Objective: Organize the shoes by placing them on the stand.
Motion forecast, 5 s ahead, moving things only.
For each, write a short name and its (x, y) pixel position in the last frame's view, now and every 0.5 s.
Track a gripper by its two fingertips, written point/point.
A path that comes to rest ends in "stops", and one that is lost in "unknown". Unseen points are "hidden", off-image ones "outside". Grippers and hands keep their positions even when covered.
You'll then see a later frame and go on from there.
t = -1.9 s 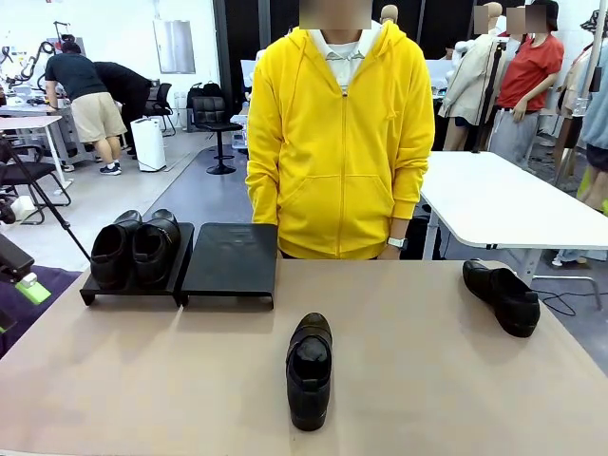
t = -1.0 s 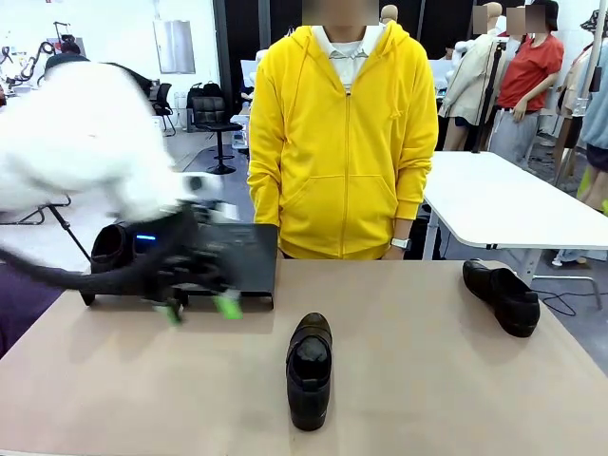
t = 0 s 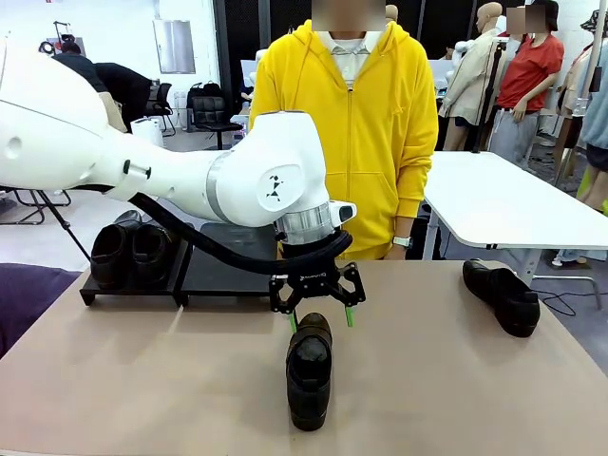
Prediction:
black leather shoe: (310, 371) (310, 371) (308, 371) (308, 371) (308, 371) (280, 325) (210, 281) (208, 283) (198, 261) (204, 241) (215, 237)
robot's left gripper: (351, 324)/(299, 328) (358, 346)/(308, 351) (354, 372)/(305, 375) (342, 377)/(313, 378) (329, 377)/(326, 377) (304, 338)/(303, 338) (227, 290)/(227, 290) (219, 293)/(218, 293) (210, 286)/(209, 286) (223, 234)/(222, 234) (226, 243)/(226, 242)

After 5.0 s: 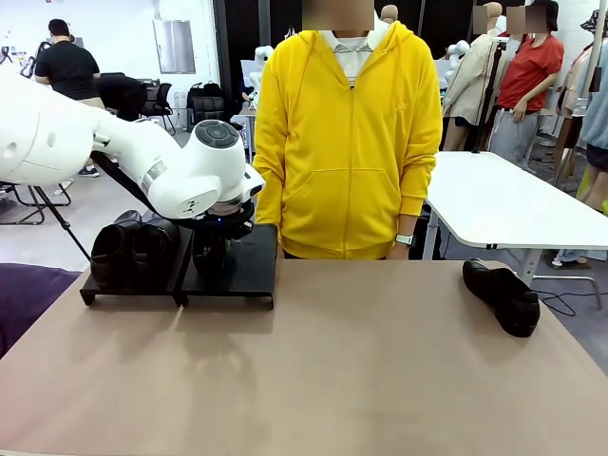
robot's left gripper: (226, 243)/(226, 242) (224, 248)/(223, 248) (229, 245)/(212, 242) (242, 239)/(206, 234) (248, 244)/(205, 243) (156, 253)/(115, 263) (106, 266)/(72, 286) (118, 259)/(83, 278) stops
robot's right gripper: outside outside outside outside outside outside outside outside outside outside/(599, 330) (560, 302)/(516, 292)

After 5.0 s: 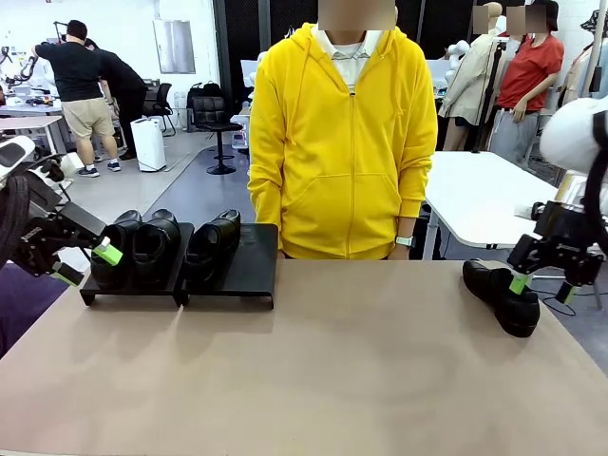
black leather shoe: (503, 297) (503, 297) (503, 297) (503, 297) (503, 297) (503, 297) (503, 297) (502, 297) (524, 311) (553, 328) (556, 341)
robot's right gripper: (560, 302)/(516, 292) (558, 301)/(515, 291) (511, 284)/(473, 278) (509, 279)/(473, 275) (511, 287)/(475, 285) (508, 294)/(476, 293) (497, 293)/(483, 293) (492, 295)/(491, 295) (505, 285)/(504, 285) (545, 312)/(543, 311) (549, 326)/(547, 326)

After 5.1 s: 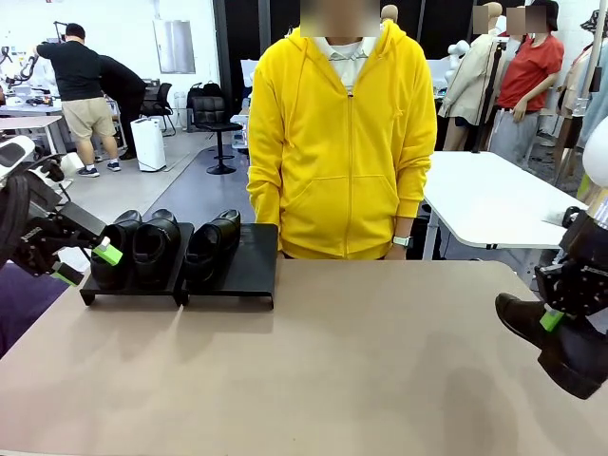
black leather shoe: (557, 344) (431, 350) (386, 354) (361, 357) (336, 359) (332, 360) stops
robot's left gripper: (117, 260)/(81, 279) (117, 260)/(81, 279) (117, 260)/(81, 279) (117, 260)/(81, 279) (117, 260)/(81, 279) (117, 260)/(81, 279) (117, 260)/(81, 279) (117, 260)/(81, 279) (117, 260)/(81, 279) (120, 259)/(83, 278) (287, 296)/(236, 305)
robot's right gripper: (547, 327)/(545, 327) (423, 331)/(421, 331) (329, 344)/(327, 344) (323, 345)/(321, 345) (337, 333)/(313, 331) (460, 302)/(414, 285) outside/(568, 301) stops

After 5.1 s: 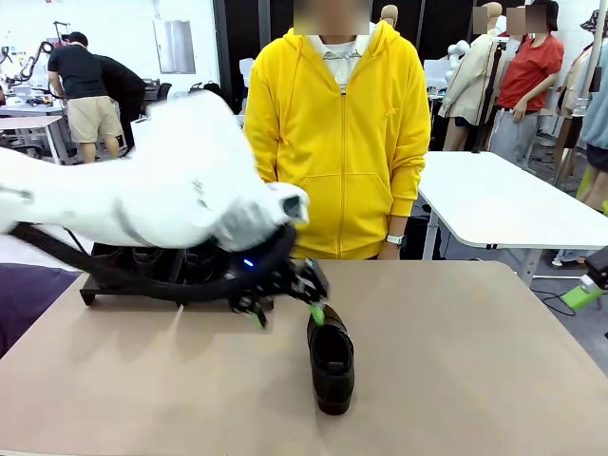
black leather shoe: (332, 360) (332, 360) (332, 360) (332, 360) (331, 360) (325, 352) (298, 313) (271, 274) (250, 241) (255, 236) (261, 231)
robot's left gripper: (314, 313)/(262, 319) (335, 340)/(282, 342) (336, 340)/(286, 339) (330, 351)/(282, 350) (325, 355)/(288, 355) (313, 359)/(301, 359) (308, 343)/(308, 343) (252, 253)/(251, 253) (238, 254)/(238, 254) (248, 255)/(247, 255) (259, 232)/(259, 232)

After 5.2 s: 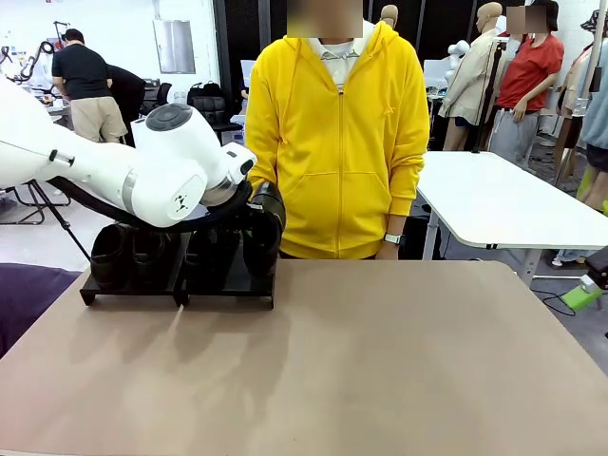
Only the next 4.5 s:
black leather shoe: (263, 229) (259, 233) (256, 237) (250, 251) stops
robot's left gripper: (250, 233)/(249, 234) (242, 235)/(242, 235) (241, 242)/(239, 242) (251, 235)/(230, 236) (265, 216)/(227, 216) (247, 235)/(207, 238) (98, 256)/(67, 281) (83, 258)/(53, 290) stops

